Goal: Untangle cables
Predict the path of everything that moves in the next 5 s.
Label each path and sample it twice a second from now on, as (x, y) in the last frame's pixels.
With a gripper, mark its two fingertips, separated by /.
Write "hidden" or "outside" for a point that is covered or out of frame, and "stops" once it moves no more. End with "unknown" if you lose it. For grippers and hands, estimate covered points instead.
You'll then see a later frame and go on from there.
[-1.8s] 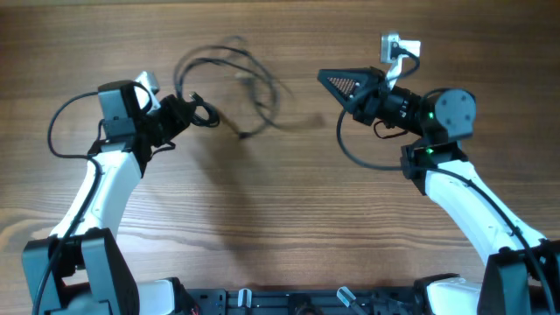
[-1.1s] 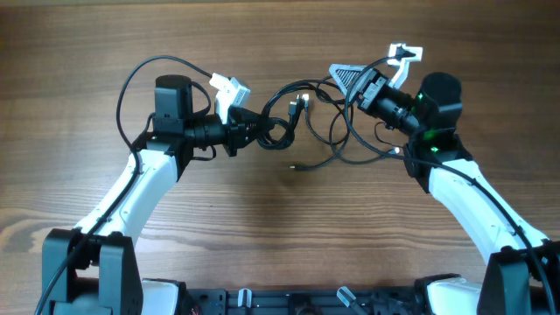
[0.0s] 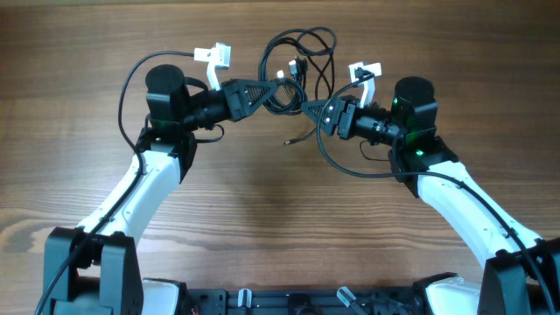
coiled black cable: (284, 79) (291, 85) (288, 83) (298, 90) (305, 97) (304, 98) (307, 97) (304, 96) (304, 95) (305, 90) (301, 83)
thin black cable: (315, 88) (322, 89) (310, 92) (321, 106) (330, 118) (328, 118) (330, 119) (328, 118) (328, 117) (322, 116) (313, 113)
long black cable: (301, 61) (309, 66) (296, 67) (306, 80) (314, 89) (312, 89) (315, 90) (311, 88) (310, 88) (309, 84) (302, 78)
robot's left gripper: (275, 86)/(275, 86) (285, 91)/(286, 91) (271, 92)/(280, 97) (264, 93)/(278, 118) (267, 78)/(289, 118) (284, 84)/(293, 119) (303, 109)/(304, 115) (302, 104)/(304, 120) (302, 111)/(303, 112) (299, 84)/(299, 85) (278, 67)/(278, 67)
robot's right gripper: (303, 106)/(313, 104) (307, 98)/(307, 98) (305, 93)/(305, 92) (321, 89)/(321, 89) (321, 102)/(321, 103) stops

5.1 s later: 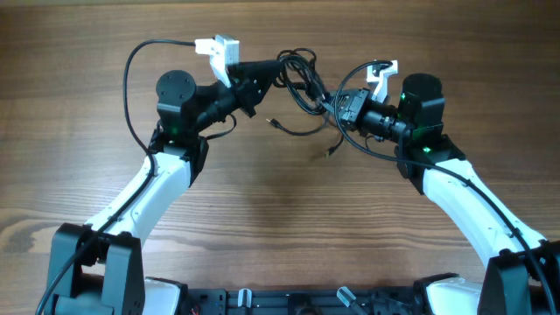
coiled black cable: (300, 81) (289, 67) (247, 45) (283, 30) (275, 25) (256, 24) (203, 46) (201, 47) (201, 47) (207, 48) (236, 61)
thin black cable: (311, 112) (303, 106) (284, 92) (286, 98) (283, 104) (278, 107) (272, 96) (273, 90) (273, 90) (276, 88) (294, 105)
long black cable: (301, 77) (292, 68) (254, 60) (279, 51) (271, 50) (256, 53) (220, 71) (219, 70) (219, 70) (225, 70) (256, 86)
robot's left gripper: (277, 63)/(277, 63) (263, 49)/(263, 49) (224, 44)/(224, 43) (250, 25)/(250, 25) (247, 19)/(247, 19) (228, 22)/(228, 22) (202, 58)/(183, 23) (200, 98)/(234, 89) (211, 101)/(228, 102) (222, 95)/(222, 95) (256, 95)/(256, 96)
robot's right gripper: (321, 98)/(322, 98) (319, 95)/(320, 95) (324, 89)/(328, 92) (317, 79)/(339, 73) (275, 106)/(297, 72) (276, 103)/(299, 76) (278, 111)/(301, 86) (279, 115)/(302, 93) (280, 116)/(302, 97) (281, 120)/(302, 101) (284, 113)/(300, 97)

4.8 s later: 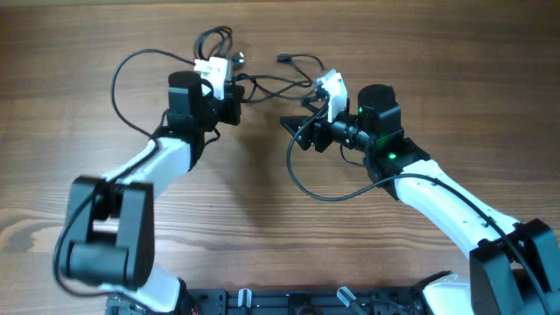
coiled black cable: (218, 49) (263, 78) (275, 91) (269, 89) (278, 89) (280, 89) (280, 99) (281, 108) (285, 114) (288, 120) (291, 125)
thin black cable: (282, 84) (313, 137) (319, 156) (308, 157) (293, 171) (284, 172) (284, 177) (287, 183) (302, 188) (312, 192) (316, 194)
long black cable: (235, 70) (287, 111) (303, 127) (293, 128) (291, 131) (292, 132) (293, 138) (294, 143) (300, 147) (305, 150) (307, 152)
robot's left gripper: (243, 89)/(243, 89) (268, 109)/(268, 109) (279, 110)/(279, 110) (264, 110)/(264, 110) (266, 107)/(266, 107) (269, 100)/(269, 100) (268, 97)/(269, 100) (256, 76)/(273, 110) (258, 83)/(272, 118) (277, 112)/(281, 140) (278, 127)/(278, 127)
robot's right gripper: (282, 118)/(301, 102) (296, 110)/(309, 92) (297, 116)/(308, 98) (304, 95)/(320, 81) (278, 126)/(288, 109) (274, 124)/(279, 112) (276, 114)/(276, 114) (283, 116)/(283, 116) (289, 131)/(289, 131) (289, 137)/(289, 137) (290, 138)/(290, 138)

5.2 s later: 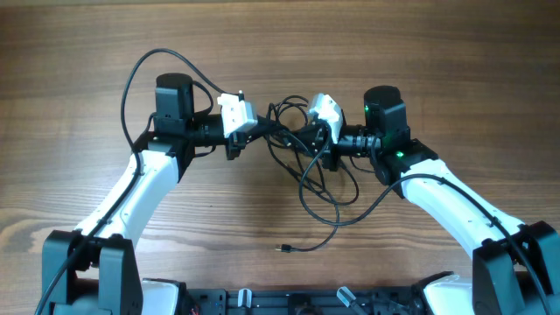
coiled black cable: (292, 127) (284, 118) (270, 116) (252, 114) (272, 120) (284, 115) (283, 106) (281, 107) (283, 110) (297, 105) (309, 67)
thin black cable: (317, 194) (306, 170) (287, 122) (265, 87) (299, 113) (303, 139) (292, 162) (291, 162) (298, 161) (314, 158) (333, 141)
long black cable: (308, 153) (291, 128) (268, 97) (252, 81) (285, 102) (289, 105) (270, 102) (254, 115) (247, 135) (249, 131) (263, 126)
robot's left gripper: (278, 126)/(278, 126) (262, 86)/(262, 86) (236, 64)/(236, 64) (207, 53)/(207, 53) (284, 88)/(284, 88) (275, 84)/(275, 84) (185, 51)/(185, 51) (156, 63)/(156, 63) (141, 110)/(168, 92) (173, 102)/(201, 98) (227, 93)/(254, 106)
robot's right gripper: (290, 138)/(290, 137) (290, 129)/(290, 129) (298, 116)/(298, 115) (297, 103)/(312, 97) (292, 99)/(322, 89) (327, 94)/(364, 104) (355, 94)/(392, 110) (319, 94)/(353, 95) (303, 135)/(330, 117) (320, 105)/(320, 105) (322, 44)/(323, 44)

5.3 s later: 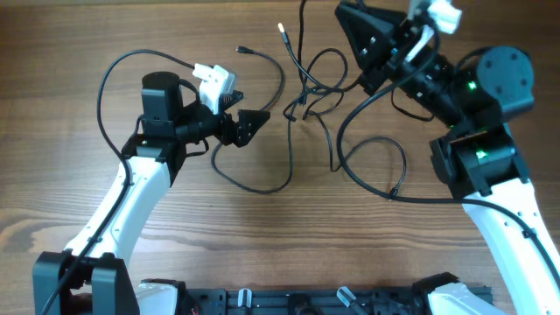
coiled black cable: (311, 53) (313, 37) (455, 53) (547, 123) (551, 144) stops
thin black cable: (352, 144) (347, 137) (347, 137) (347, 137) (347, 137) (347, 137) (347, 137) (355, 136) (369, 76) (449, 68) (498, 76)
robot's left gripper: (243, 95)/(268, 114) (248, 96)/(272, 117) (247, 103)/(273, 123) (247, 109)/(273, 128) (247, 109)/(273, 128) (236, 103)/(266, 120) stops
robot's right gripper: (339, 8)/(339, 7) outside outside outside outside (370, 92)/(398, 80) (317, 151)/(343, 133) (330, 147)/(331, 147) (354, 101)/(354, 101) (447, 9)/(448, 9) (494, 30)/(495, 30)

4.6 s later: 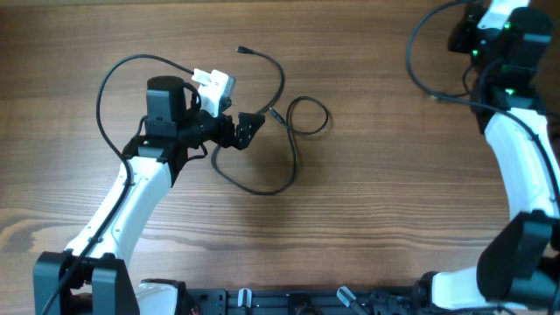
thin black cable: (468, 70) (506, 77) (510, 72) stops
long black cable: (270, 130) (270, 130) (270, 130) (270, 130) (270, 130) (278, 130) (336, 104) (368, 96) (369, 96) (369, 96) (420, 89)
robot's left gripper: (232, 102)/(263, 118) (232, 105)/(263, 121) (232, 103)/(264, 119) (206, 99)/(244, 105) (161, 107)/(202, 101) (161, 107)/(202, 101) (170, 108)/(209, 104) (182, 107)/(219, 105) stops
robot's right gripper: (472, 4)/(472, 4) (490, 39)/(503, 45) (475, 45)/(513, 63) (333, 109)/(366, 104) (286, 144)/(316, 123) (295, 126)/(297, 124) (378, 85)/(379, 85) (410, 88)/(446, 91) (308, 99)/(342, 81) (320, 116)/(353, 101) (397, 97)/(436, 96)

